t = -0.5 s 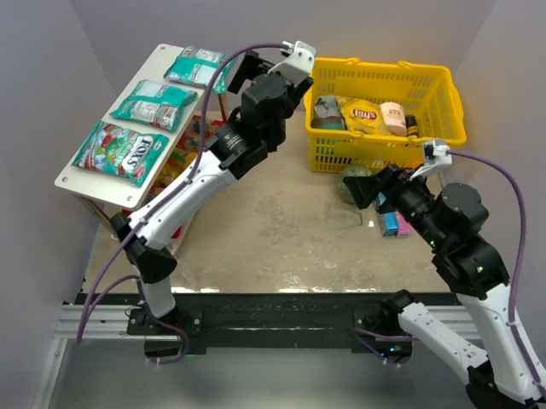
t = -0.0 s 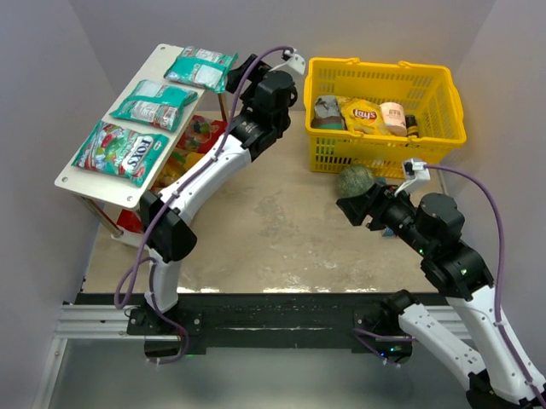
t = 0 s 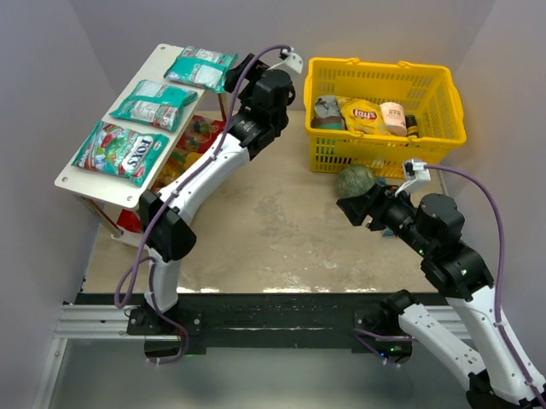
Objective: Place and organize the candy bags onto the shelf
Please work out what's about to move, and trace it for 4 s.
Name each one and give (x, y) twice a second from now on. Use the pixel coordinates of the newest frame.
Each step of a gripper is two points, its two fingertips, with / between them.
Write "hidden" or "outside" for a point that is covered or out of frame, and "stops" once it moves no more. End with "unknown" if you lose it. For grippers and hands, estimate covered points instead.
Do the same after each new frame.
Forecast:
teal candy bag: (200, 68) (200, 68) (199, 68) (189, 66) stops
robot's left gripper: (228, 71)/(252, 85) (216, 72)/(239, 83) (213, 72)/(226, 77) (204, 69)/(214, 72) (199, 66)/(215, 70) (204, 61)/(240, 70) (195, 118)/(234, 126) (184, 164)/(218, 171) (197, 179)/(229, 188)
robot's right gripper: (338, 199)/(356, 199) (341, 201)/(355, 202) (341, 198)/(355, 200) (341, 196)/(355, 199) (339, 195)/(353, 197) (334, 194)/(356, 198) (345, 198)/(373, 203) (350, 203)/(379, 209) (355, 202)/(385, 207)

